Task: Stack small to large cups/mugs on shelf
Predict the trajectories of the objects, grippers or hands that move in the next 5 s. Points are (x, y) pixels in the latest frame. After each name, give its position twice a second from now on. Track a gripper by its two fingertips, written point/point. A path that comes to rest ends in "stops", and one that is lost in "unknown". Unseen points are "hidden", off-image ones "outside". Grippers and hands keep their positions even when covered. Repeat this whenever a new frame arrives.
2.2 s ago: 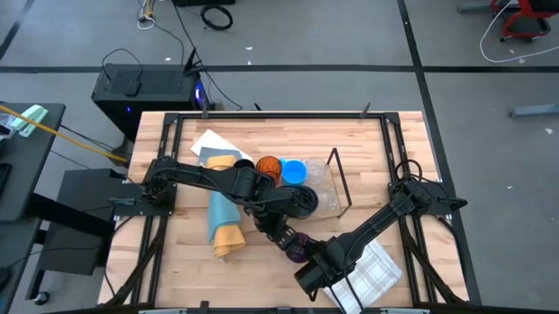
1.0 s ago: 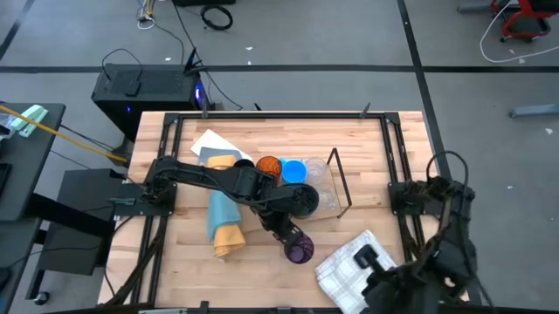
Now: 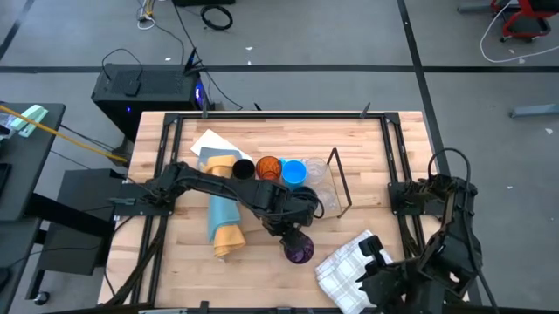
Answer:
purple translucent cup: (299, 248) (299, 248) (299, 248) (296, 257) (293, 266) (289, 262) (283, 254) (278, 244) (278, 235) (277, 234) (270, 244)
robot's left gripper: (282, 235)/(290, 243) (282, 237)/(290, 245) (284, 241)/(291, 248) (287, 247)/(289, 250) (284, 254)/(285, 255) (278, 251)/(279, 251) (276, 243)/(276, 244) (266, 232)/(266, 233) (269, 221)/(270, 222) (270, 217)/(271, 217) (263, 230)/(263, 230)

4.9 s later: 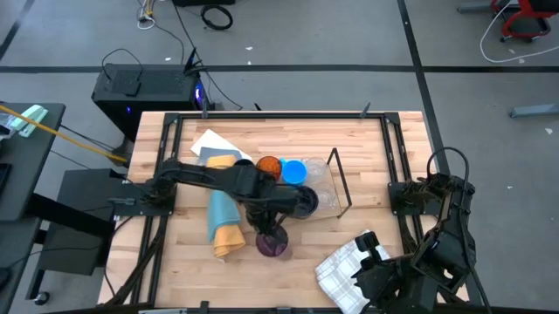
purple translucent cup: (273, 244) (255, 243) (238, 242) (237, 225) (236, 210) stops
robot's left gripper: (265, 229)/(266, 229) (253, 227)/(254, 228) (229, 234)/(229, 234) (218, 215)/(219, 216) (224, 200)/(225, 200) (218, 202)/(218, 203) (218, 200)/(218, 200) (222, 198)/(223, 198) (225, 197)/(226, 198) stops

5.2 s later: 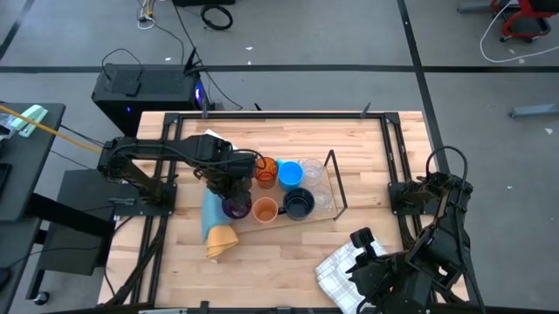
robot's left gripper: (226, 196)/(228, 198) (226, 198)/(228, 199) (230, 199)/(233, 201) (227, 199)/(230, 202) (226, 198)/(231, 202) (226, 198)/(232, 203) (233, 189)/(240, 195) (244, 162)/(249, 168) (241, 162)/(245, 169) (242, 158)/(246, 165) (242, 158)/(246, 164)
robot's right gripper: (350, 279)/(347, 273) (350, 279)/(347, 273) (350, 279)/(348, 273) (350, 279)/(348, 272) (351, 279)/(348, 273) (351, 279)/(348, 273) (350, 278)/(347, 272) (315, 275)/(312, 269) (280, 264)/(278, 259) (272, 255)/(271, 250) (267, 240)/(267, 235)

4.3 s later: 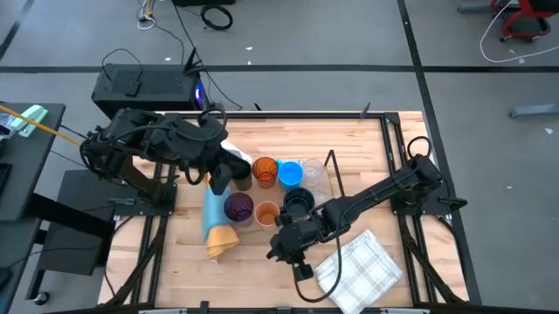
small orange cup: (267, 215) (267, 215) (267, 214) (266, 212) (266, 205) stops
robot's left gripper: (242, 161)/(246, 168) (242, 158)/(246, 164) (243, 158)/(247, 164) (245, 157)/(248, 163) (245, 157)/(248, 164) (246, 157)/(249, 163) (243, 139)/(247, 147) (289, 147)/(288, 162) (307, 164)/(303, 173) (236, 148)/(233, 155) (223, 166)/(221, 172)
robot's right gripper: (277, 264)/(275, 259) (268, 244)/(268, 239) (268, 235)/(268, 230) (267, 230)/(267, 225) (265, 223)/(265, 218) (267, 228)/(267, 223) (278, 219)/(278, 213) (327, 177)/(328, 171) (337, 177)/(338, 172) (339, 178)/(340, 173) (335, 165)/(336, 161)

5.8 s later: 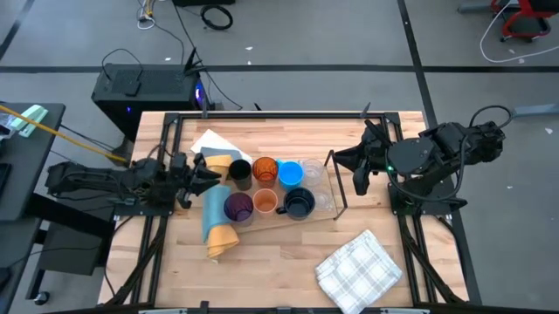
robot's left gripper: (223, 176)/(221, 182) (208, 171)/(206, 177) (211, 177)/(210, 182) (214, 183)/(214, 186) stops
robot's right gripper: (333, 159)/(335, 155) (332, 155)/(335, 151) (332, 152)/(334, 149) (332, 152)/(334, 149) (332, 149)/(334, 146) (372, 134)/(373, 129) (370, 161)/(368, 155) (363, 159)/(362, 154) (352, 155)/(352, 151) (380, 148)/(379, 146) (369, 166)/(369, 165)

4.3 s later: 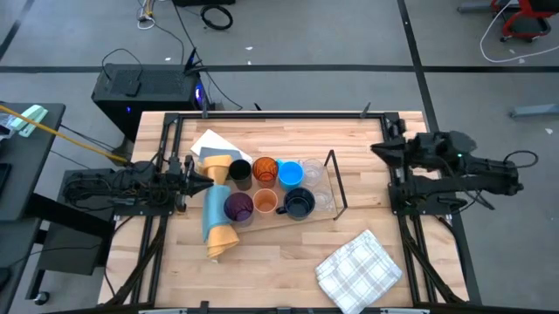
robot's right gripper: (366, 148)/(366, 146) (380, 157)/(379, 155) (358, 174)/(358, 173) (352, 180)/(352, 179) stops

